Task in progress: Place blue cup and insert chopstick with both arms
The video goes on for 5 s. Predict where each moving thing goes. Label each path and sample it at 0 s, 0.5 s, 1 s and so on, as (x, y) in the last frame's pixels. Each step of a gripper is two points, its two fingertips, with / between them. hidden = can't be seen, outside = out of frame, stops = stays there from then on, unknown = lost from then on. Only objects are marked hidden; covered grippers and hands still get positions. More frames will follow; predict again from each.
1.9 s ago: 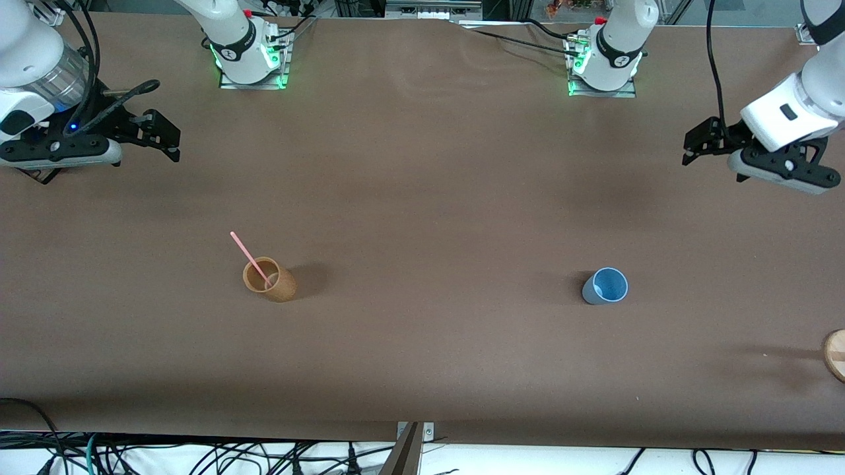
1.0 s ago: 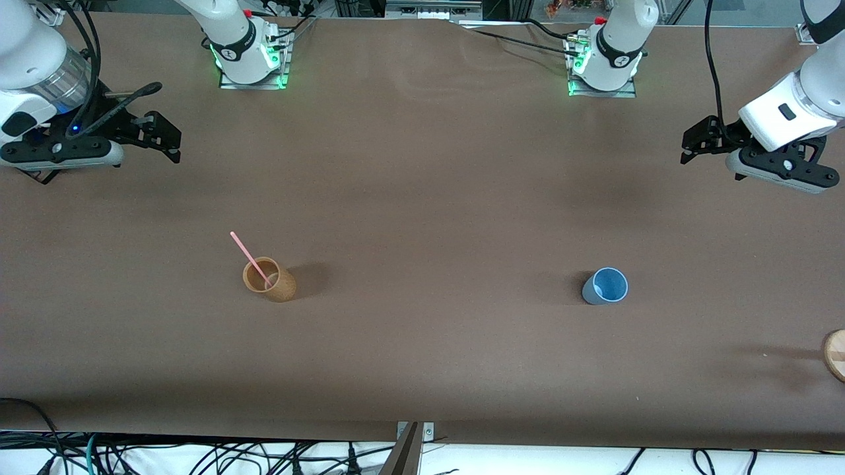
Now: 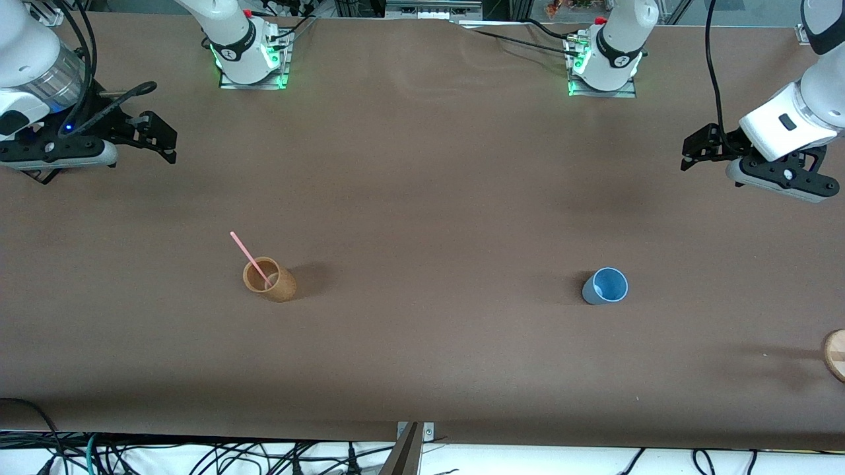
robot's left gripper: (685, 166)/(735, 181) (689, 170)/(739, 184) (688, 170)/(739, 184) (688, 169)/(739, 183) (688, 169)/(739, 184) (691, 189)/(738, 202) (677, 244)/(722, 254) (640, 269)/(681, 280) (611, 287)/(639, 295) (605, 288)/(607, 288) (562, 274)/(564, 274)
robot's right gripper: (117, 163)/(171, 160) (120, 162)/(174, 159) (127, 162)/(181, 157) (130, 163)/(183, 158) (130, 164)/(184, 159) (151, 196)/(201, 191) (203, 247)/(245, 240) (231, 262)/(267, 253) (238, 262)/(264, 256) (244, 257)/(258, 254) (249, 256)/(252, 255)

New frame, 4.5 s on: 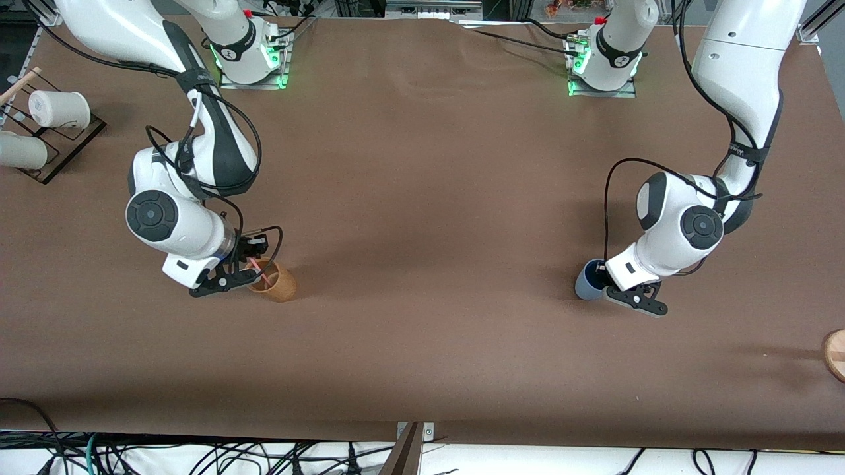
blue cup: (597, 281) hidden hidden hidden (446, 216) stops
pink chopstick: (252, 260) (250, 259) (247, 259) (258, 240) (296, 217) (373, 193) (416, 180) (427, 186) (438, 191) (444, 194) (444, 194)
robot's left gripper: (605, 288)/(606, 289) (559, 272)/(560, 273) (467, 224)/(469, 224) (451, 224)/(462, 224) (465, 199)/(504, 200) (551, 208)/(598, 209) (664, 199)/(717, 197) (677, 170)/(731, 172) stops
robot's right gripper: (244, 257)/(258, 254) (249, 256)/(252, 255) (236, 245)/(240, 244) (224, 214)/(228, 213) (283, 194)/(287, 194) (373, 168)/(377, 168) (428, 153)/(431, 153) (436, 161)/(440, 161) (431, 173)/(451, 175) (364, 202)/(408, 206) (251, 204)/(299, 201)

